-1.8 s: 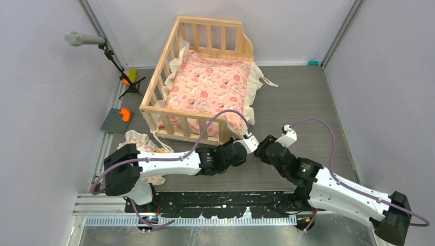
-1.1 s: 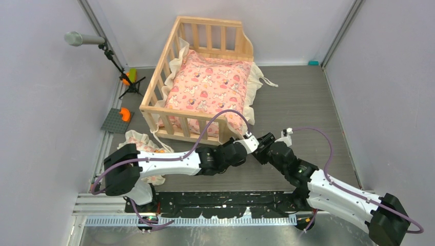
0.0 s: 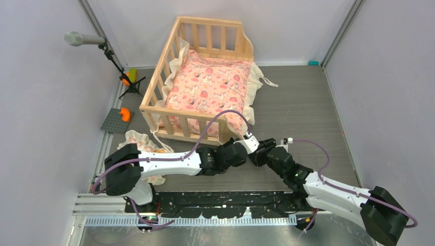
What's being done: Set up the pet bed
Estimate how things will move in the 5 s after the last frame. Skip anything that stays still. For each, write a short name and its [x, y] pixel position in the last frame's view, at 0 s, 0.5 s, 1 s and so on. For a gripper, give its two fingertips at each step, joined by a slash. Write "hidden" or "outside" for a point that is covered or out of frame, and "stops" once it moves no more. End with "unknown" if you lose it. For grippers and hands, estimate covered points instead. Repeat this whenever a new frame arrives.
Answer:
robot's left gripper: [229, 145]/[229, 146] [230, 146]/[230, 146] [230, 146]/[231, 146] [231, 146]/[231, 146] [231, 145]/[232, 146] [232, 145]/[233, 146] [232, 145]/[233, 145] [232, 145]/[236, 150] [225, 139]/[235, 148] [216, 147]/[227, 155] [223, 147]/[234, 155]

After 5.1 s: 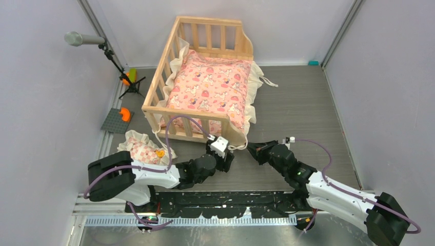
robot's left gripper: [222, 148]/[234, 155] [223, 147]/[234, 152] [225, 145]/[235, 149] [231, 146]/[232, 146] [230, 149]/[230, 149] [223, 147]/[224, 147] [221, 147]/[222, 147] [220, 151]/[221, 152] [219, 150]/[229, 157] [197, 133]/[211, 134] [163, 128]/[185, 117]
robot's right gripper: [246, 144]/[246, 144] [246, 144]/[246, 144] [246, 144]/[246, 144] [246, 144]/[246, 144] [251, 145]/[251, 145] [265, 144]/[265, 144] [276, 142]/[276, 142] [288, 143]/[289, 145] [274, 140]/[281, 144] [263, 135]/[271, 137] [261, 134]/[269, 136]

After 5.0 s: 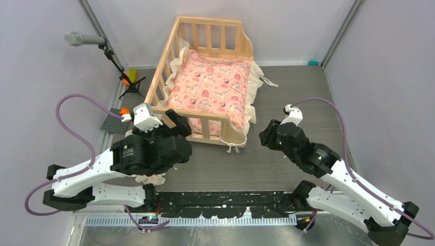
wooden slatted pet bed frame: [200, 82] [200, 82] [200, 82] [201, 83] [203, 84] [207, 89] [215, 95] [219, 95] [219, 94] [219, 93] [222, 97]
pink ruffled mattress with ties: [209, 89] [209, 89] [209, 89] [210, 90] [213, 92] [216, 98] [222, 104] [224, 103] [223, 103] [222, 103] [223, 107]
robot's left gripper: [162, 127]/[184, 116] [162, 115]/[179, 98] [162, 119]/[175, 104] [161, 114]/[169, 105] [160, 114]/[171, 105] [164, 118]/[176, 111] [160, 122]/[174, 117] [156, 101]/[169, 99] [151, 95]/[164, 94] [151, 94]/[163, 93] [148, 98]/[170, 99]
robot's right gripper: [261, 134]/[269, 135] [262, 135]/[270, 137] [262, 135]/[270, 137] [263, 136]/[272, 138] [270, 133]/[279, 135] [272, 130]/[281, 131] [272, 100]/[287, 101] [278, 75]/[293, 72] [282, 59]/[295, 55] [272, 55]/[274, 54] [281, 70]/[285, 68]

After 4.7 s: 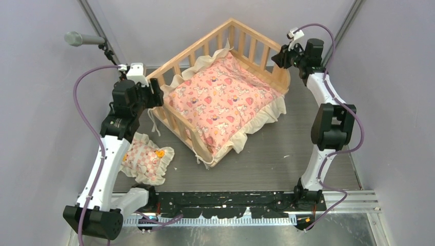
wooden slatted pet bed frame: [219, 93] [226, 102] [248, 102] [259, 91] [254, 84] [233, 88] [228, 88] stops
pink ruffled mattress with ties: [222, 103] [224, 112] [243, 113] [251, 102] [245, 94] [222, 96] [217, 97] [217, 97] [217, 97] [216, 95] [216, 93]
robot's left gripper: [149, 93]/[164, 93] [145, 103]/[168, 101] [143, 106]/[165, 102] [149, 108]/[170, 106] [151, 113]/[172, 111] [160, 120]/[179, 120] [178, 146]/[193, 148] [193, 151]/[202, 154] [196, 151]/[202, 154] [202, 154]/[202, 154] [203, 138]/[203, 138]
robot's right gripper: [274, 58]/[277, 56] [290, 84]/[296, 84] [315, 105]/[323, 108] [333, 119]/[341, 125] [292, 118]/[301, 121] [242, 134]/[251, 133] [225, 135]/[239, 131] [232, 138]/[245, 131] [234, 141]/[247, 133] stops

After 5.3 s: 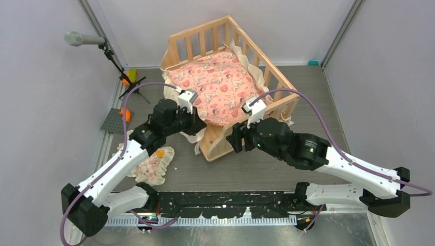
robot's left gripper: [205, 124]/[205, 124] [198, 111]/[199, 111] [197, 105]/[197, 105] [198, 98]/[199, 98] [196, 93]/[196, 93] [196, 91]/[196, 91] [195, 89]/[196, 89] [195, 88]/[195, 88] [184, 84]/[192, 84] [186, 101]/[188, 102] [190, 100]/[192, 102]
robot's right gripper: [228, 137]/[241, 129] [209, 133]/[220, 126] [221, 116]/[235, 109] [214, 102]/[222, 99] [201, 103]/[206, 101] [194, 105]/[202, 103] [191, 99]/[198, 97] [194, 99]/[194, 99] [199, 93]/[200, 93] [195, 85]/[195, 85] [193, 89]/[193, 89]

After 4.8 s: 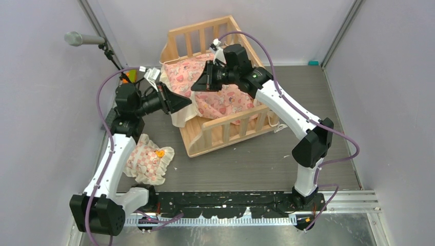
robot's left gripper: [190, 100]/[191, 101] [190, 99]/[193, 100] [194, 100]/[196, 101] [195, 100]/[195, 100] [194, 91]/[194, 91] [196, 96]/[196, 96] stops
robot's right gripper: [193, 89]/[193, 89] [192, 90]/[193, 90] [192, 91]/[192, 91] [192, 90]/[197, 91] [201, 98]/[206, 97] [199, 105]/[202, 100] [195, 104]/[196, 98] [194, 104]/[195, 100] stops

